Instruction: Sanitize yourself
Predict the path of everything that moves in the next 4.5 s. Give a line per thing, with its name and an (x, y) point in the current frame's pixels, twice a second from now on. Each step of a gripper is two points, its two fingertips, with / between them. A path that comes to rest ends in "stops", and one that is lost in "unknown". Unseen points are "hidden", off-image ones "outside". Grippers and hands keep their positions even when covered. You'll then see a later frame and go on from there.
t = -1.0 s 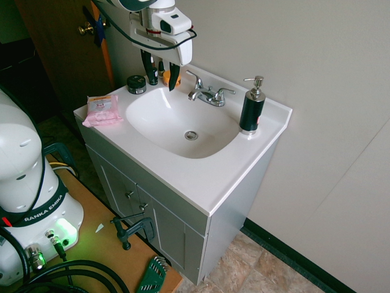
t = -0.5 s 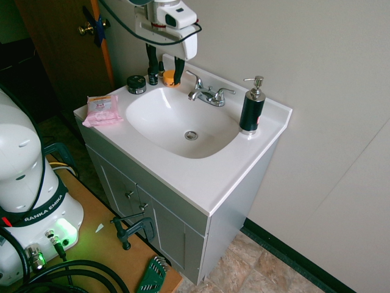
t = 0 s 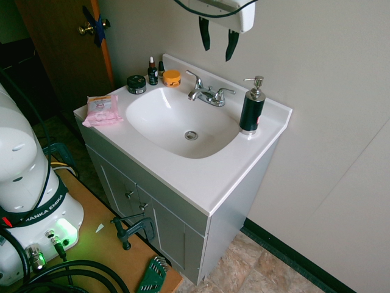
gripper: (231, 58)/(212, 48) (255, 59)/(237, 50) (261, 63)/(251, 58) (258, 72)/(257, 72) (257, 76)/(257, 76) (262, 75)/(262, 75) (260, 79)/(260, 79) (261, 74)/(261, 74) (243, 46)/(243, 46) (209, 59)/(203, 56)

